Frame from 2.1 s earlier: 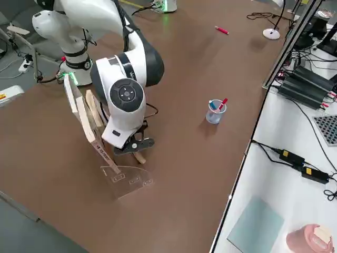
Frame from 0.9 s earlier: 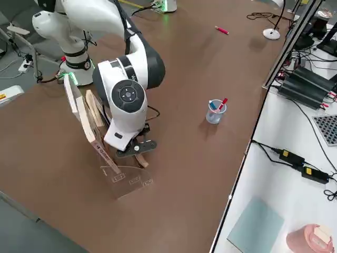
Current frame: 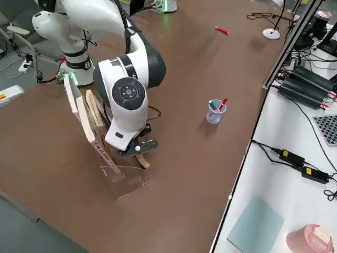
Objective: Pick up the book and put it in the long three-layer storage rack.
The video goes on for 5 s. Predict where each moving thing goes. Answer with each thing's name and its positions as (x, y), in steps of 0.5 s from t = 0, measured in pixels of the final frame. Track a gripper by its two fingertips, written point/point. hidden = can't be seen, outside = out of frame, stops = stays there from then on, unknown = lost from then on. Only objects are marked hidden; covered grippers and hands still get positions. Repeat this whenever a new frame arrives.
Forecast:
robot's right gripper: (131, 139)/(135, 138) (131, 141)/(136, 139) (129, 142)/(138, 139) (124, 144)/(142, 137) (121, 145)/(143, 136) (124, 140)/(145, 131) (132, 133)/(152, 123) (143, 128)/(161, 116) (153, 131)/(166, 116) (163, 128)/(173, 113) (169, 116)/(180, 103)

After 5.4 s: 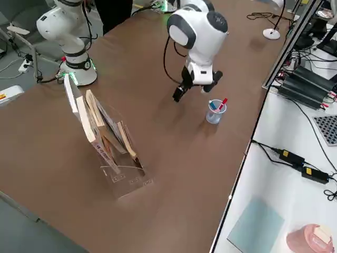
robot's right gripper: (177, 100)/(188, 88) (184, 80)/(193, 69) (190, 61)/(197, 50) (193, 42)/(201, 32) (192, 34)/(200, 24) (187, 32)/(196, 22) (183, 34)/(193, 24) (181, 37)/(192, 27) (182, 38)/(193, 28) (183, 36)/(193, 26) (183, 35)/(193, 25)

